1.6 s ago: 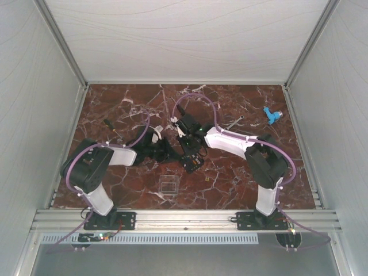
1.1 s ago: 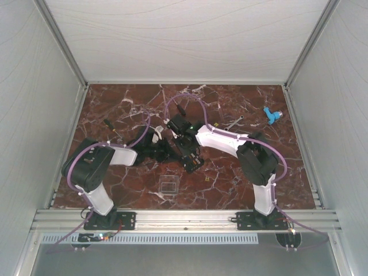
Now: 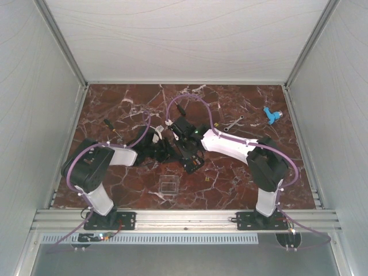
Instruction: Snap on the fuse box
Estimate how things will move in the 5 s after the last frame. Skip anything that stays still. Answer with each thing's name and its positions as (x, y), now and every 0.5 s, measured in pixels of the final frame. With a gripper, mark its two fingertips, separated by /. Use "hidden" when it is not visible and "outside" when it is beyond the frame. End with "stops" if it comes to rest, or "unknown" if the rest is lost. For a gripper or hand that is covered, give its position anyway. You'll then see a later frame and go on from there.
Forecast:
robot's left gripper: (179, 159)/(181, 158) (179, 159)/(181, 158) (179, 160)/(181, 158) (176, 158)/(181, 154) (160, 152)/(173, 146) (154, 154)/(167, 148) (153, 156)/(167, 150) (154, 156)/(167, 150) (154, 156)/(168, 150) (156, 156)/(169, 150) (159, 156)/(171, 149)
robot's right gripper: (185, 157)/(186, 156) (187, 158)/(188, 157) (186, 159)/(187, 159) (187, 156)/(191, 154) (227, 148)/(237, 148) (232, 147)/(240, 148) (228, 146)/(237, 146) (230, 147)/(237, 148) (231, 148)/(235, 148) (233, 148)/(237, 149) (222, 151)/(226, 150)

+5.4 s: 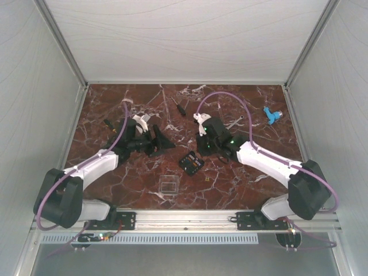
small blue fuse: hidden hidden hidden hidden (181, 145) (180, 139) (181, 137) (182, 137) (186, 138) hidden hidden
robot's left gripper: (167, 151)/(175, 146) (176, 150)/(180, 147) (180, 152)/(181, 151) (182, 149)/(182, 149) (179, 144)/(179, 143) (179, 138)/(179, 138) (181, 138)/(181, 138) (181, 138)/(181, 138) (176, 153)/(179, 148) (174, 163)/(182, 158) (178, 165)/(183, 162)
robot's right gripper: (199, 150)/(202, 148) (182, 154)/(185, 152) (181, 154)/(183, 151) (181, 153)/(184, 149) (188, 143)/(193, 142) (184, 139)/(187, 140) (183, 138)/(184, 138) (184, 136)/(184, 136) (186, 136)/(187, 136) (186, 162)/(187, 161) (192, 166)/(193, 165)

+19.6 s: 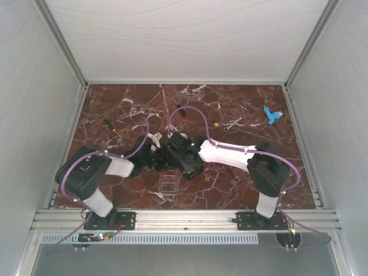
black fuse box: (191, 167) (192, 169) (192, 170) (191, 169) (189, 165) (183, 156) stops
robot's left gripper: (177, 167)/(181, 165) (177, 167)/(181, 165) (177, 167)/(181, 165) (175, 167)/(181, 164) (165, 163)/(174, 158) (158, 163)/(170, 157) (149, 162)/(163, 156) (146, 164)/(161, 158) (148, 164)/(162, 159) (151, 165)/(164, 159) (157, 164)/(167, 159)
robot's right gripper: (191, 172)/(192, 171) (193, 174)/(194, 173) (189, 174)/(191, 172) (195, 180)/(199, 177) (190, 176)/(194, 173) (190, 168)/(200, 164) (202, 179)/(215, 176) (204, 180)/(211, 179) (204, 181)/(209, 180) (205, 180)/(210, 180) (202, 176)/(205, 176)

